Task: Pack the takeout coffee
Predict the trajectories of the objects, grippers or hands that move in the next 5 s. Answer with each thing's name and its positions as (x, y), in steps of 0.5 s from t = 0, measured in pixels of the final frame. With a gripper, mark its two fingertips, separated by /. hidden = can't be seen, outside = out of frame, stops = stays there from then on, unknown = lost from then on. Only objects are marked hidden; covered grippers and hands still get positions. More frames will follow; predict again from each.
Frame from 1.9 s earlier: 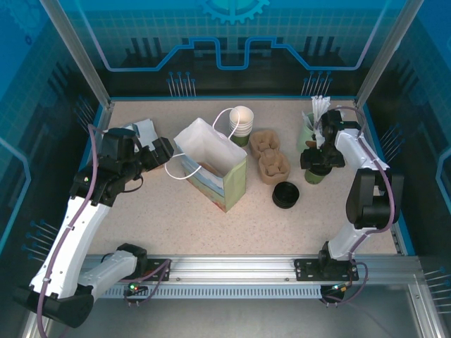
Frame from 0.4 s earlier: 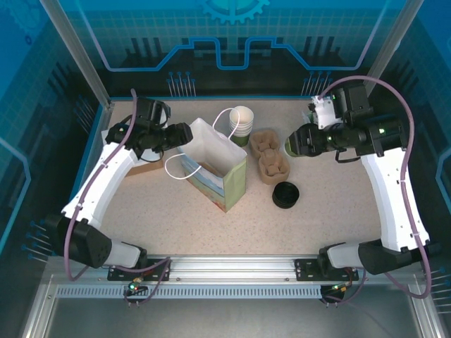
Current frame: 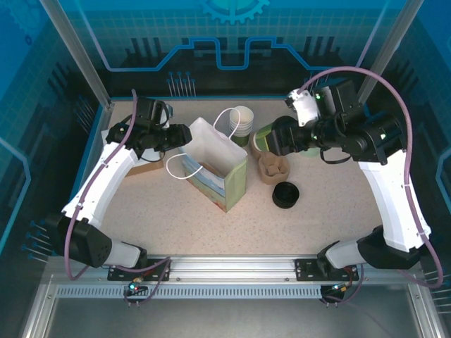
green coffee cup with black lid: (275, 136) (234, 139) (221, 149) (224, 156) (224, 160) (228, 160) (231, 159) (232, 161) (233, 163) (229, 167) (228, 168)
paper bag with white handles: (215, 163) (220, 163) (223, 165) stops
robot's left gripper: (177, 141)/(188, 137) (185, 141)/(195, 138) (186, 144)/(196, 140) (187, 143)/(196, 140) (187, 143)/(196, 140) (186, 143)/(195, 139) (185, 143)/(194, 140) (186, 143)/(195, 140) (186, 144)/(196, 141) (189, 140)/(193, 139) (193, 135)/(202, 132)
robot's right gripper: (270, 140)/(293, 131) (231, 146)/(252, 133) (214, 153)/(234, 141) (213, 161)/(232, 149) (211, 166)/(229, 154) (217, 164)/(236, 152) (219, 163)/(238, 152) (223, 164)/(241, 151) (223, 169)/(240, 154) (222, 174)/(238, 158) (222, 177)/(241, 163)

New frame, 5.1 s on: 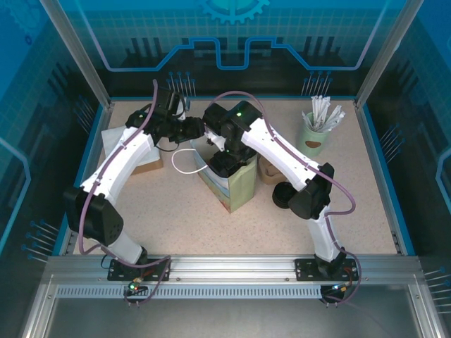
robot's right gripper: (222, 176)/(241, 162) (223, 176)/(242, 163) (222, 176)/(243, 164) (224, 181)/(243, 169) (224, 183)/(244, 171) (224, 185)/(244, 174) stops

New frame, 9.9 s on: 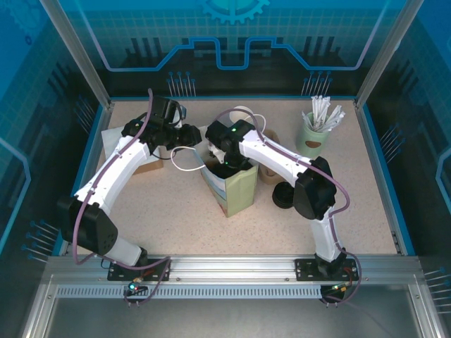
robot's right gripper: (220, 188)/(239, 177) (219, 188)/(238, 177) (219, 187)/(238, 177) (220, 189)/(241, 178) (220, 188)/(242, 176) (220, 187)/(242, 175) (220, 184)/(242, 173) (219, 179)/(241, 168) (219, 172)/(242, 161) (219, 161)/(244, 150) (227, 147)/(252, 136)

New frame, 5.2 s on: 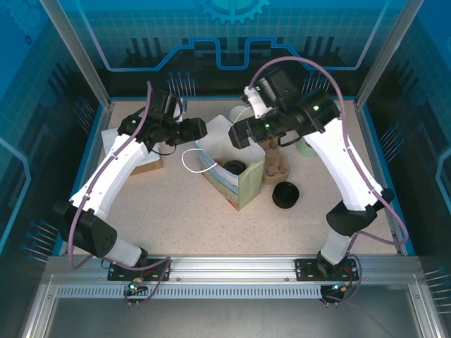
robot's left gripper: (187, 136)/(203, 131) (166, 133)/(188, 125) (154, 146)/(178, 138) (147, 155)/(171, 146) stops
robot's right gripper: (236, 139)/(263, 128) (270, 133)/(299, 125) (305, 141)/(334, 141) (309, 138)/(327, 139) (301, 115)/(314, 115) (297, 106)/(308, 105) (296, 109)/(304, 108) (301, 110)/(301, 110) (307, 103)/(307, 103) (305, 107)/(314, 105) (306, 119)/(313, 117)

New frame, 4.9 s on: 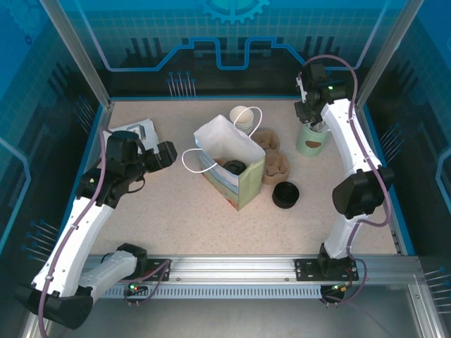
robot's right gripper: (306, 116)/(313, 114) (309, 135)/(316, 134) (306, 128)/(311, 127) (306, 125)/(308, 124) (314, 120)/(315, 120) (323, 120)/(327, 119) (326, 126)/(338, 125) (314, 129)/(328, 128) (319, 130)/(324, 130) (318, 125)/(327, 124) (318, 125)/(322, 125)

